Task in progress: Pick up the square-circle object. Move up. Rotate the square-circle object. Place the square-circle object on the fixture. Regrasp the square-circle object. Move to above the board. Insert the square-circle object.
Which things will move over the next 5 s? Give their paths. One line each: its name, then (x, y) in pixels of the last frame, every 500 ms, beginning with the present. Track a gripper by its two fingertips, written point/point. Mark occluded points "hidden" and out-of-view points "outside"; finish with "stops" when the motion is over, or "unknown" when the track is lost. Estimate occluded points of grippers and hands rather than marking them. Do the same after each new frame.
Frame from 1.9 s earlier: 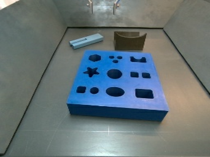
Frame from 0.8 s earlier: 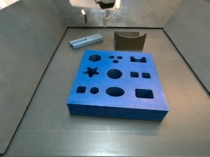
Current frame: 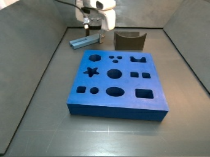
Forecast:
light blue square-circle peg: (86, 41) (86, 42) (86, 43) (85, 41) (84, 34) (82, 26) (78, 26) (77, 25) (77, 23) (80, 22) (83, 21)
gripper: (101, 42)/(89, 37) (98, 42)/(91, 39) (98, 42)/(93, 39) (97, 41)/(91, 39) (97, 35)/(91, 32) (95, 27)/(89, 25) (91, 27)/(87, 24) (90, 27)/(88, 24) (89, 27)/(90, 24) (87, 27)/(91, 24) (86, 27)/(92, 25)

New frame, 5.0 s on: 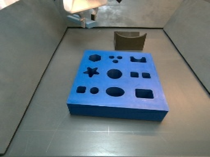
light blue square-circle peg: (83, 21) (86, 21) (88, 21) (89, 22) (89, 28) (90, 35) stops
gripper: (86, 27)/(92, 25) (85, 26)/(93, 25) (85, 26)/(93, 26) (85, 27)/(93, 27) (86, 37)/(93, 37) (81, 37)/(99, 37) (80, 26)/(99, 26) (79, 18)/(98, 17) (80, 22)/(97, 19) (82, 23)/(95, 18) (85, 23)/(92, 17)

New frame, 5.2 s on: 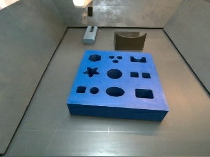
light blue square-circle peg: (90, 35) (90, 35) (90, 35) (90, 35) (90, 35) (90, 35) (90, 35) (90, 35) (90, 33) (89, 26) (89, 15)
gripper: (86, 23)/(91, 17) (90, 23)/(87, 17) (93, 23)/(84, 17) (96, 22)/(82, 18) (97, 21)/(80, 19) (98, 20)/(79, 20) (97, 27)/(79, 27) (98, 37)/(80, 36) (94, 40)/(86, 40) (93, 32)/(86, 31) (93, 23)/(85, 23)

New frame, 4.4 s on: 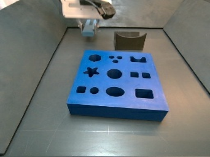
light blue square-circle peg: (90, 28) (89, 17) (88, 7) (88, 0) (95, 1) (104, 4) (115, 4) (125, 4) (132, 5) (132, 8) (131, 14)
gripper: (94, 34)/(86, 34) (93, 25)/(85, 24) (93, 12)/(84, 12) outside (102, 5)/(92, 6) (111, 9)/(102, 10) (119, 11)/(110, 13) (132, 7)/(122, 8) (141, 7)/(130, 8) (141, 7)/(130, 6) (140, 9)/(129, 8)

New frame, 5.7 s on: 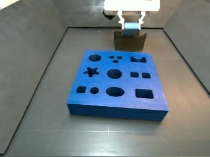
gripper: (137, 32)/(127, 32) (145, 24)/(123, 24) (150, 5)/(125, 5) (140, 5)/(115, 4) (126, 4)/(101, 3) (114, 25)/(92, 23) (112, 36)/(95, 29) (110, 37)/(98, 26) (108, 38)/(102, 22) (105, 38)/(104, 18) (103, 38)/(104, 18)

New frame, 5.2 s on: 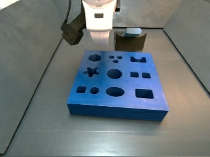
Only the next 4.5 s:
gripper: (103, 38)/(103, 18) (107, 38)/(106, 17) (115, 38)/(114, 18) (120, 38)/(119, 18) (125, 38)/(124, 18) (128, 38)/(127, 18) (131, 38)/(130, 18) (133, 38)/(132, 18) stops

